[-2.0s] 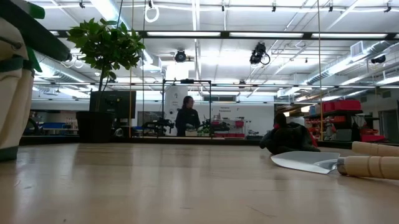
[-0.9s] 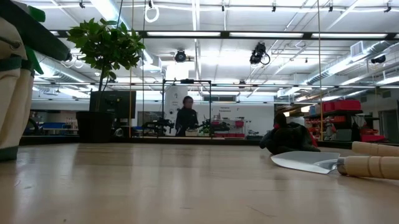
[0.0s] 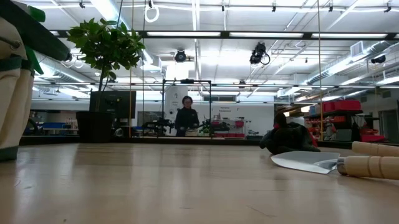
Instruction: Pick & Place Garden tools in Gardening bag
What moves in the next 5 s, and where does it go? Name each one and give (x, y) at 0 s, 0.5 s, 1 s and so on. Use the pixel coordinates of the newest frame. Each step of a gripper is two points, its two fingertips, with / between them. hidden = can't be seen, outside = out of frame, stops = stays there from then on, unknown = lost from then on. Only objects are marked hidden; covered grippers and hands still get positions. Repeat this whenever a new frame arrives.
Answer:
robot's right gripper: outside outside outside outside outside outside (310, 21)/(310, 21) (323, 46)/(323, 49) (342, 58)/(342, 68) (359, 80)/(357, 90) (378, 121)/(372, 123)

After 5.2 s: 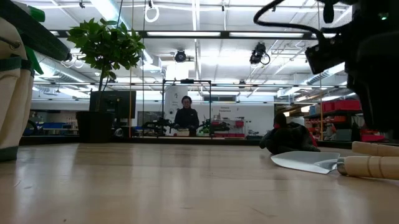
narrow wooden-handled garden tool: (388, 150) (388, 150) (388, 150) (388, 150) (388, 150) (382, 144) (346, 109) (309, 73) (272, 40) (237, 15) (221, 5)
robot's right gripper: (381, 130)/(373, 129) outside outside outside outside outside (369, 130)/(367, 131) (303, 73)/(302, 78) (247, 31)/(248, 36) outside/(222, 4) outside

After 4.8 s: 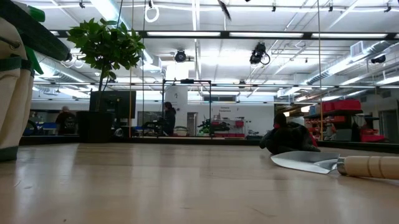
narrow wooden-handled garden tool: (221, 5) hidden hidden hidden hidden hidden hidden (208, 1) (208, 1) (208, 1) hidden

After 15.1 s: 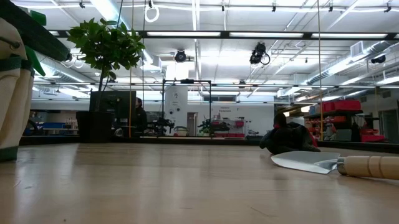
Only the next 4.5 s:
robot's right gripper: outside outside outside outside outside outside/(396, 142) (379, 159)/(384, 156) (388, 183)/(392, 175) (395, 182)/(397, 177) (398, 182)/(398, 178)

